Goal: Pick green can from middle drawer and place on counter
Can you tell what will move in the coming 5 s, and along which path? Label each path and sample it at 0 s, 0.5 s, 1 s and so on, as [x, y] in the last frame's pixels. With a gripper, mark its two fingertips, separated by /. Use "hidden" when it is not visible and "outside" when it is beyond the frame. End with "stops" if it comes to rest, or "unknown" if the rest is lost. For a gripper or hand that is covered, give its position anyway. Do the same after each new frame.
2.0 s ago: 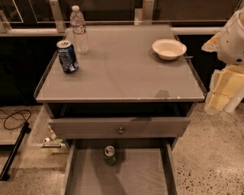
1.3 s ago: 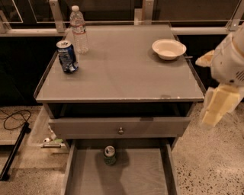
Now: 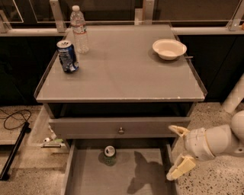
robot gripper: [169, 127]/[168, 178] [162, 132]/[160, 181] [156, 137]/[153, 185] [151, 141]/[146, 185] [148, 140]/[141, 181] [146, 139]/[137, 178] [143, 139]/[134, 177] [137, 137]/[129, 175] [133, 137]/[125, 175] [129, 139]/[123, 177] [125, 141]/[120, 179]

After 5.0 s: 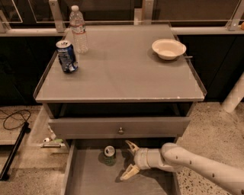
green soda can: [110, 156] [110, 156] [110, 156] [110, 156] [109, 157] [110, 156] [111, 155] [113, 157] [120, 158] [131, 156] [140, 149]
robot gripper: [125, 141]/[120, 179] [119, 139]/[114, 177] [114, 138]/[110, 177] [110, 140]/[106, 174] [106, 147]/[104, 165] [106, 147]/[104, 163] [107, 147]/[105, 161] [109, 148]/[107, 164] [117, 149]/[114, 166] [127, 146]/[124, 164] [136, 138]/[133, 157]

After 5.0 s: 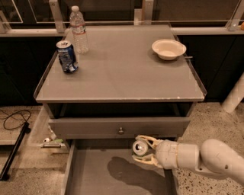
green soda can: [140, 149] [142, 128] [143, 125] [144, 134] [147, 133] [150, 117] [155, 84] [147, 79] [139, 74] [133, 70] [130, 67]
robot gripper: [136, 138]/[133, 157] [138, 114]/[136, 134] [138, 111]/[136, 131] [139, 118]/[137, 139] [142, 117]/[139, 138] [145, 100]/[142, 123] [149, 66]/[147, 92] [143, 61]/[139, 85] [136, 56]/[131, 78] [131, 52]/[125, 72] [129, 50]/[122, 68]

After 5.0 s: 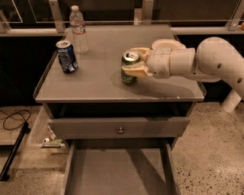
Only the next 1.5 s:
robot gripper: [129, 50]/[122, 68] [128, 51]/[121, 70] [127, 52]/[120, 72] [126, 53]/[119, 73]

